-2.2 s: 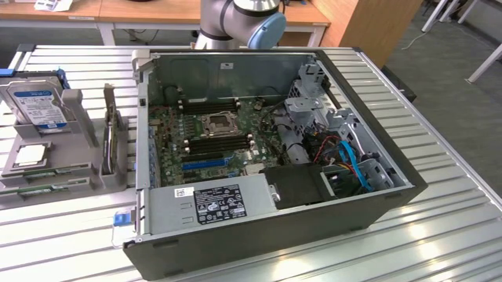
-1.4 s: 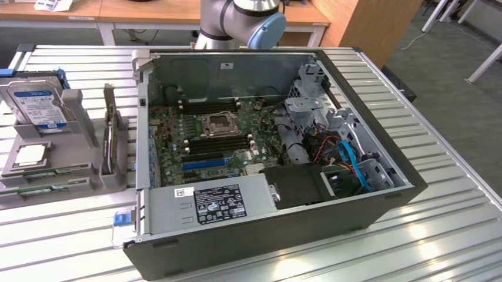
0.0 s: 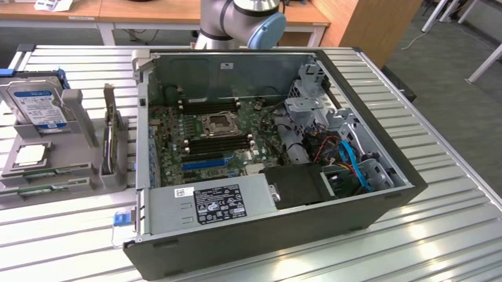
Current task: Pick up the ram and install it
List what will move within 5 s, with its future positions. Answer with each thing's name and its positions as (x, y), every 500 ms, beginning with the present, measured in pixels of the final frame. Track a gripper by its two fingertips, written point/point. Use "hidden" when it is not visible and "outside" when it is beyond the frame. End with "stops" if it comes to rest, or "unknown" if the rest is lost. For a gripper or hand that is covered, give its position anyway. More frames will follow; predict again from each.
black robot gripper: outside outside outside outside outside outside outside (7, 97)/(1, 111) (9, 102)/(3, 115) (12, 107)/(6, 120) (15, 111)/(9, 124)

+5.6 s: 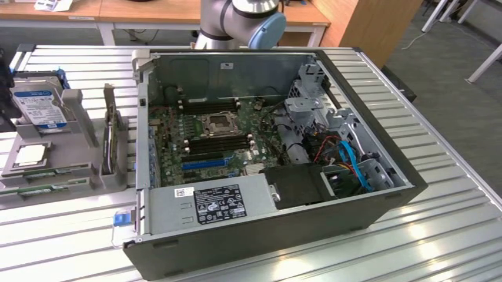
black robot gripper: (18, 117)/(12, 130) (21, 121)/(15, 134) (24, 125)/(18, 139) (27, 129)/(21, 143) (30, 133)/(24, 147) (32, 136)/(26, 151) (33, 139)/(28, 153) (33, 139)/(28, 153) (32, 141)/(28, 155) (31, 144)/(26, 159) (30, 148)/(24, 163)

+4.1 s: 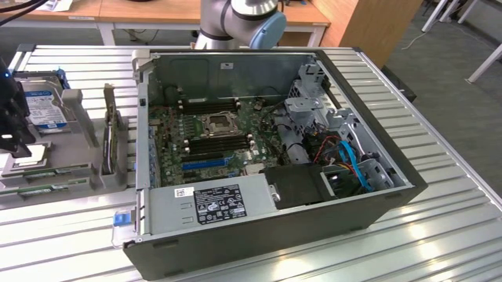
black robot gripper: (32, 142)/(27, 156) (31, 145)/(26, 159) (30, 149)/(24, 164) (28, 154)/(23, 168) (27, 158)/(21, 173) (26, 160)/(21, 175) (26, 161)/(21, 177) (28, 163)/(23, 179) (30, 165)/(25, 181) stops

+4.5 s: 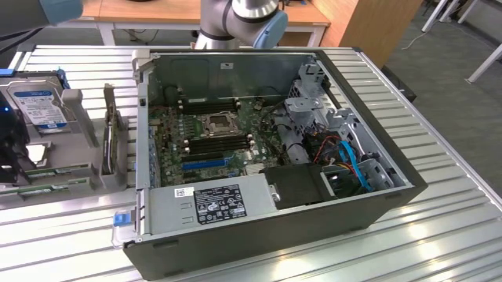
black robot gripper: (32, 168)/(27, 183) (32, 168)/(27, 184) (32, 169)/(27, 185) (32, 169)/(27, 185) (33, 170)/(28, 186) (35, 172)/(30, 188) (36, 174)/(31, 190) (37, 177)/(33, 192) (38, 177)/(33, 192) (40, 178)/(35, 192) (43, 177)/(39, 192)

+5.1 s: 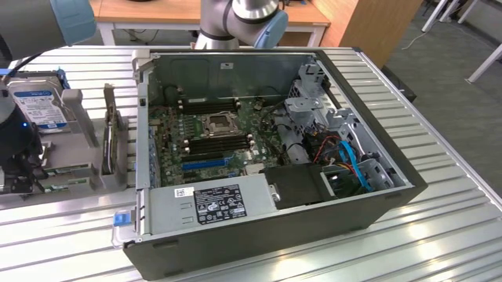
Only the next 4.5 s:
black robot gripper: (44, 177)/(40, 192) (50, 176)/(47, 191) (56, 175)/(53, 190) (58, 176)/(55, 191) (59, 176)/(56, 191) (60, 176)/(57, 191) (60, 176)/(57, 191) (60, 179)/(58, 189) stops

